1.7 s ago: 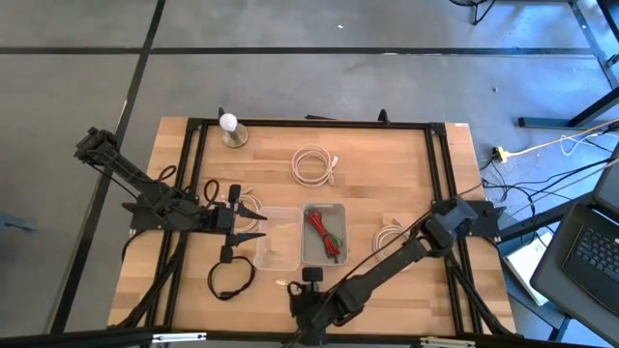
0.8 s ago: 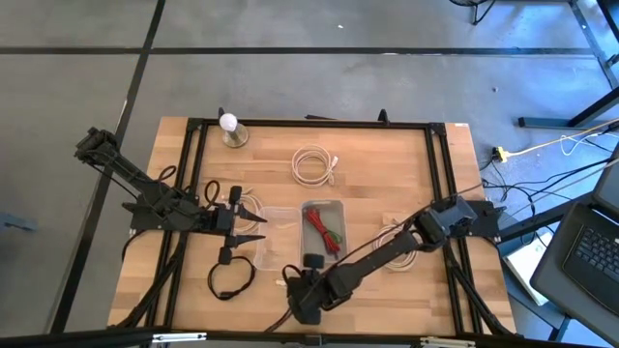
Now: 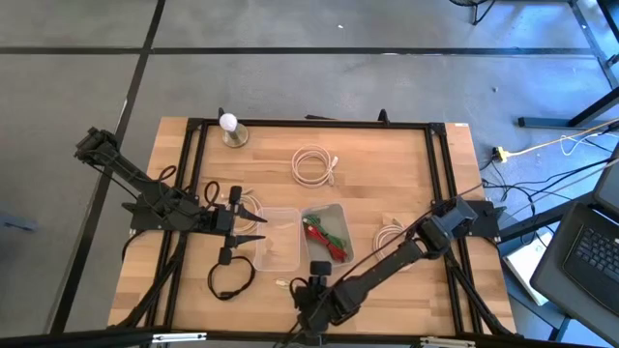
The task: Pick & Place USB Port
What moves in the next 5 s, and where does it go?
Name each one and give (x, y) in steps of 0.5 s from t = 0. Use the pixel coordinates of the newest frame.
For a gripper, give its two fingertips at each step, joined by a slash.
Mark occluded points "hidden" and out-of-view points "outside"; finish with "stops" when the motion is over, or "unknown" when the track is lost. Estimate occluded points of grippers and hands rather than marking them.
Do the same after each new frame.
cream cable bundle: (304, 291) (304, 291) (304, 291) (304, 291) (304, 291) (305, 293) (307, 294) (316, 279) (308, 234) hidden (330, 227)
robot's left gripper: (267, 222)/(265, 236) (267, 224)/(265, 238) (267, 224)/(265, 238) (267, 224)/(265, 238) (267, 224)/(265, 238) (267, 224)/(265, 238) (267, 224)/(265, 238) (267, 224)/(265, 238) (267, 225)/(265, 238) (262, 232)/(260, 245) (259, 234)/(257, 247)
robot's right gripper: (306, 295)/(307, 286) (309, 297)/(310, 287) (308, 296)/(309, 287) (310, 299)/(310, 291) (316, 299)/(316, 291) (320, 296)/(321, 294) (320, 294)/(320, 294) (329, 283)/(329, 283) (321, 238)/(321, 238) (324, 221)/(324, 221) (355, 219)/(355, 219)

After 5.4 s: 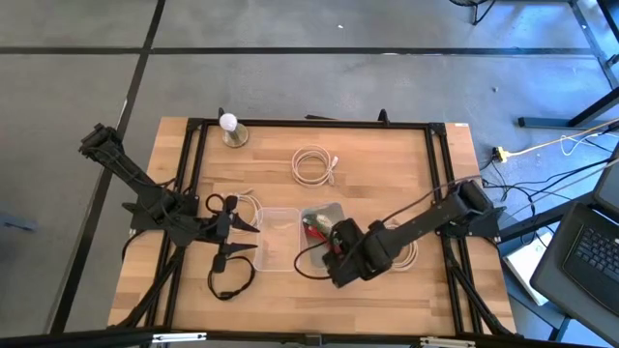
white coiled cable: (241, 213) (241, 213) (241, 213) (241, 213) (241, 213) (241, 213) (241, 213) (241, 213) (241, 213) (234, 213) (208, 195)
robot's left gripper: (260, 232)/(258, 246) (260, 233)/(258, 246) (260, 233)/(258, 246) (260, 233)/(258, 246) (259, 241)/(255, 254) (232, 236)/(232, 247) (234, 231)/(233, 242) (236, 222)/(236, 233) (232, 224)/(232, 235) (230, 229)/(230, 231) (212, 215)/(212, 217)
robot's right gripper: (346, 243)/(346, 243) (334, 241)/(334, 241) (334, 247)/(334, 247) (331, 246)/(335, 243) (334, 228)/(337, 224) (341, 256)/(343, 252) (354, 281)/(358, 272) (354, 283)/(358, 272) stops

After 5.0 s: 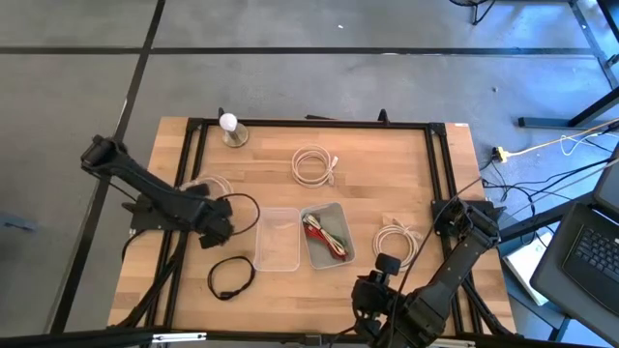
white coiled cable: (208, 195) (244, 221) (280, 246) (286, 234) (282, 225) (287, 230) (293, 234) (295, 235) (295, 238) (292, 243) (284, 244)
robot's left gripper: (212, 215)/(212, 217) (254, 253)/(254, 255) (279, 276)/(278, 278) (288, 260)/(288, 262) (281, 246)/(281, 248) (293, 256)/(293, 258) (294, 252)/(294, 253) (296, 255)/(296, 256) (296, 258)/(296, 262) (297, 258)/(296, 267) (297, 241)/(296, 254)

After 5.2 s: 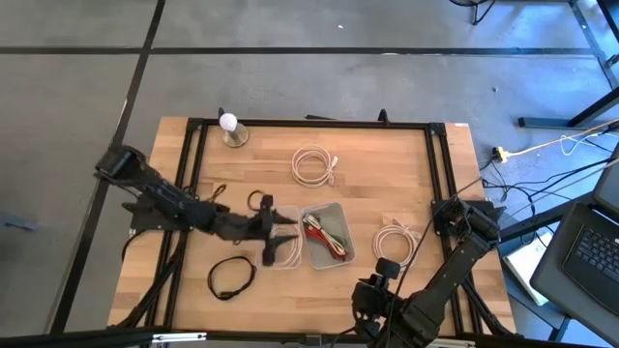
black coiled cable: (231, 277) (231, 277) (231, 277) (230, 277) (227, 276) (226, 280) (246, 259) (273, 247) (282, 240) (280, 238) (278, 236)
robot's left gripper: (298, 224)/(299, 236) (241, 252)/(241, 263) (222, 258)/(225, 267) (222, 256)/(225, 265) (223, 257)/(224, 261) (226, 260)/(226, 260) (245, 231)/(245, 231) (274, 226)/(274, 226) (283, 221)/(283, 222) (282, 221)/(282, 221) (278, 219)/(278, 219)
robot's right gripper: (356, 289)/(359, 279) (359, 296)/(363, 286) (355, 292)/(359, 282) (353, 289)/(357, 279) (352, 290)/(356, 280) (352, 290)/(356, 280) (347, 283)/(351, 273) (346, 280)/(349, 270) (353, 291)/(356, 281) stops

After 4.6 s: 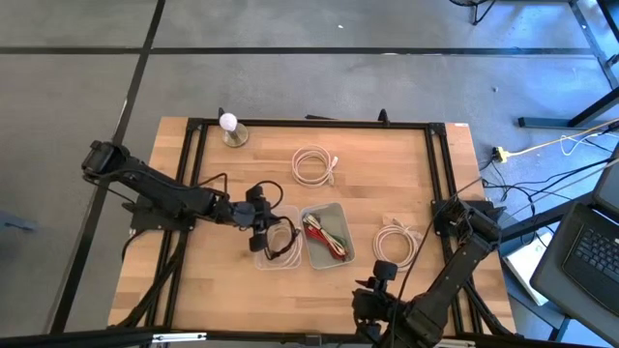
white coiled cable: (313, 166) (313, 166) (313, 166) (313, 166) (313, 166) (313, 166) (313, 166) (313, 166) (313, 166) (313, 167) (301, 185)
robot's left gripper: (280, 221)/(280, 221) (278, 219)/(278, 219) (280, 223)/(280, 224) (286, 218)/(286, 225) (299, 181)/(302, 192) (303, 163)/(307, 173) (296, 149)/(302, 157) (294, 159)/(301, 166) (293, 157)/(302, 165) (291, 162)/(301, 169) (292, 169)/(295, 172)

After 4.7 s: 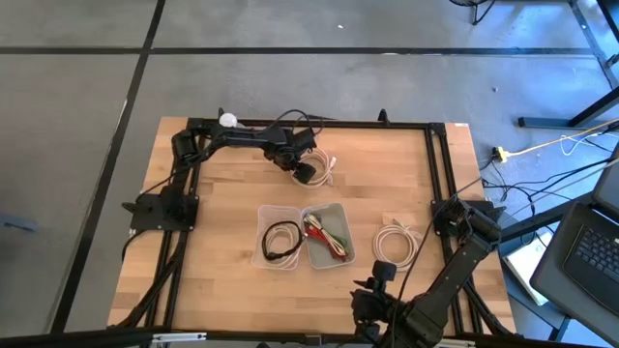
white coiled cable: (312, 167) (293, 197) (274, 227) (265, 246) (272, 241) (276, 232) (277, 236) stops
robot's left gripper: (290, 168)/(299, 175) (299, 159)/(299, 159) (273, 159)/(273, 160) (263, 235)/(263, 236) (274, 215)/(274, 216) (276, 209)/(276, 210) (279, 216)/(279, 217) (286, 224)/(286, 225) (289, 212)/(288, 219) (286, 205)/(285, 218) (263, 240)/(252, 253)
robot's right gripper: (351, 291)/(354, 281) (350, 291)/(353, 280) (349, 290)/(352, 280) (347, 292)/(351, 282) (344, 287)/(347, 277) (345, 290)/(348, 279) (345, 290)/(348, 279) (345, 289)/(348, 279) (345, 289)/(348, 279) (344, 290)/(348, 279) (377, 296)/(380, 286)

